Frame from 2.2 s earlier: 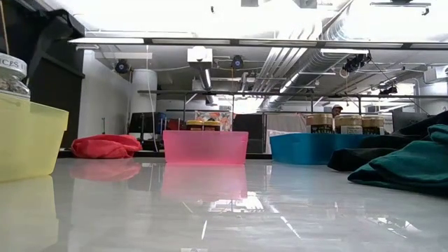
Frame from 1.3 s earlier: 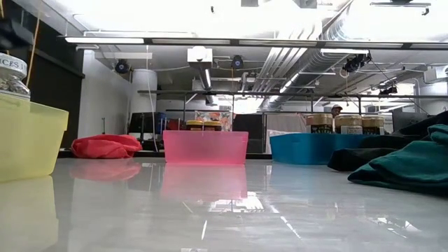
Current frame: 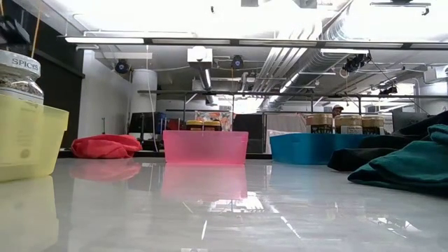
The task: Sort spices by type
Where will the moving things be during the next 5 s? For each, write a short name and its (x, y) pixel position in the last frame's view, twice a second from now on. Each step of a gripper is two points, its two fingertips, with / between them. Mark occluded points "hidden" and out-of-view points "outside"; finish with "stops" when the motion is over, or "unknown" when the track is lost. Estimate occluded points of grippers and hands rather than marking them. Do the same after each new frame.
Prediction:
spice jar with white lid: hidden hidden hidden hidden hidden (367, 133) (256, 133) (178, 132) (160, 132) stops
teal cloth: (410, 165) (410, 165) (409, 165) (408, 165) (402, 166) (380, 167) stops
robot's left gripper: outside (87, 15)/(87, 15) (112, 13)/(112, 13) (112, 13)/(112, 13) (112, 13)/(112, 13) (112, 12)/(112, 12) (112, 13)/(112, 13) (112, 12)/(112, 12) (114, 14)/(114, 14) (160, 38)/(160, 11) (172, 96)/(176, 78)
robot's right gripper: outside outside outside outside outside (363, 94)/(363, 94) (263, 102)/(263, 102) (189, 101)/(189, 101) (169, 68)/(169, 68) (239, 0)/(239, 0) outside

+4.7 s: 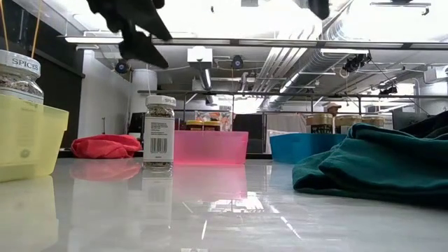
robot's left gripper: (167, 67)/(169, 43) (170, 110)/(174, 96) (167, 136)/(170, 133) (165, 75)/(164, 66) outside outside outside outside outside outside outside
robot's right gripper: outside (278, 4)/(278, 4) (278, 5)/(278, 5) (281, 8)/(281, 8) (285, 12)/(285, 12) stops

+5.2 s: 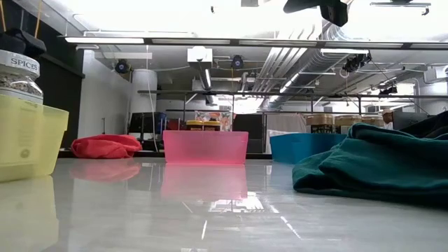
robot's left gripper: outside (7, 80)/outside outside outside (130, 17)/(130, 17) (123, 36)/(123, 36) (123, 47)/(122, 47) (123, 47)/(123, 47) (123, 47)/(122, 47) (117, 83)/(117, 83) (115, 61)/(115, 61)
robot's right gripper: (285, 12)/(285, 12) (285, 12)/(285, 12) (286, 12)/(286, 12) (283, 8)/(283, 8) outside outside (299, 22)/(299, 22) (309, 53)/(309, 53) (323, 77)/(323, 77) (349, 145)/(349, 145) (347, 99)/(347, 100)

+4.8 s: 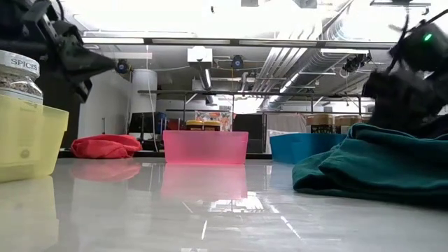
robot's right gripper: (353, 142)/(353, 142) (352, 49)/(352, 49) (353, 55)/(353, 55) (352, 65)/(352, 65) stops

